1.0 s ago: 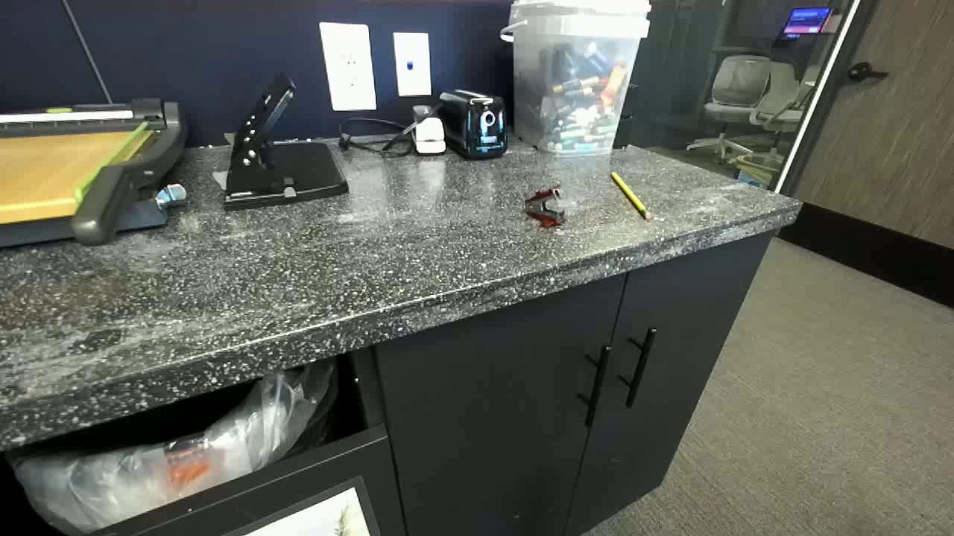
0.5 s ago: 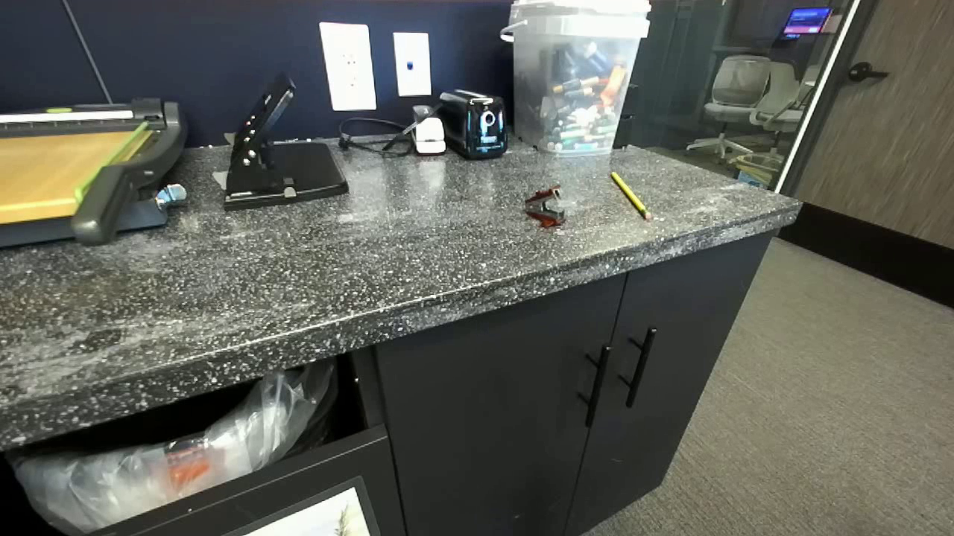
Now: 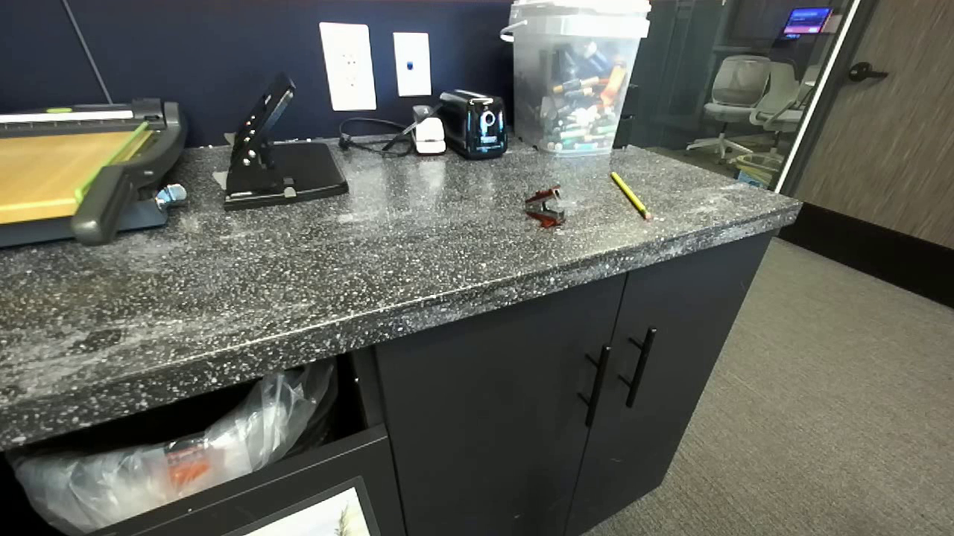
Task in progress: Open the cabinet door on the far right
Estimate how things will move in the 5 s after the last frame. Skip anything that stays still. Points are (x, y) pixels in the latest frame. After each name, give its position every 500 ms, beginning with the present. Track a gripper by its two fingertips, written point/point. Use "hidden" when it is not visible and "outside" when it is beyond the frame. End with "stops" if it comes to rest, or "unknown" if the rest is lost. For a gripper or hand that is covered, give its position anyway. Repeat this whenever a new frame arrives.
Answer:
black cabinet door with bar handle: (660, 377) (660, 377) (660, 377) (660, 377) (660, 377) (660, 377) (660, 377) (660, 377) (660, 377) (660, 377) (706, 388)
gripper: outside outside outside outside (865, 365)/(793, 374) (743, 396)/(687, 409) (704, 394)/(653, 407) (683, 376)/(639, 389) (654, 368)/(638, 372) (643, 369)/(636, 371) (683, 392)/(675, 394)

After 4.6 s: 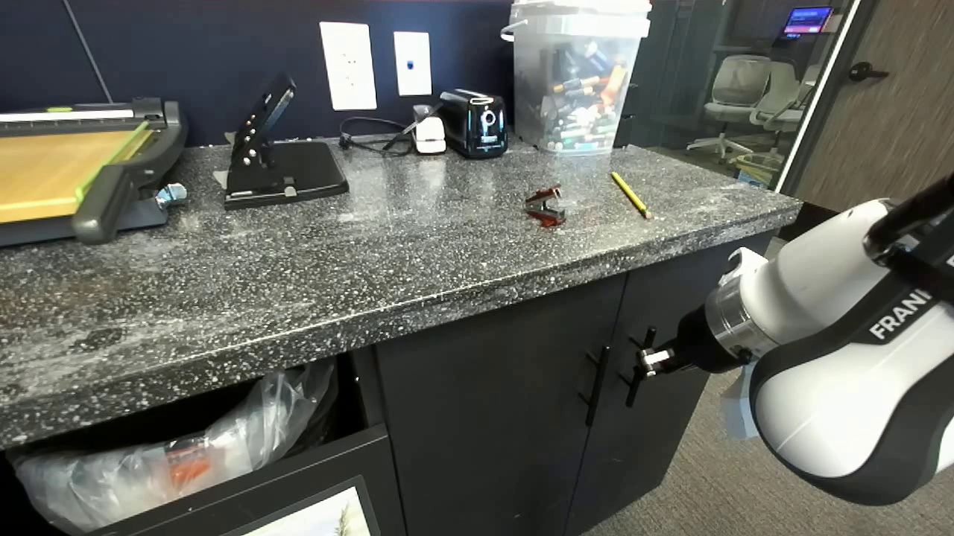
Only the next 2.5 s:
black cabinet door with bar handle: (660, 377) (717, 391) (773, 405) (817, 404) (818, 403) (806, 408)
gripper: (644, 369)/(636, 371) (707, 405)/(699, 407) outside outside outside outside

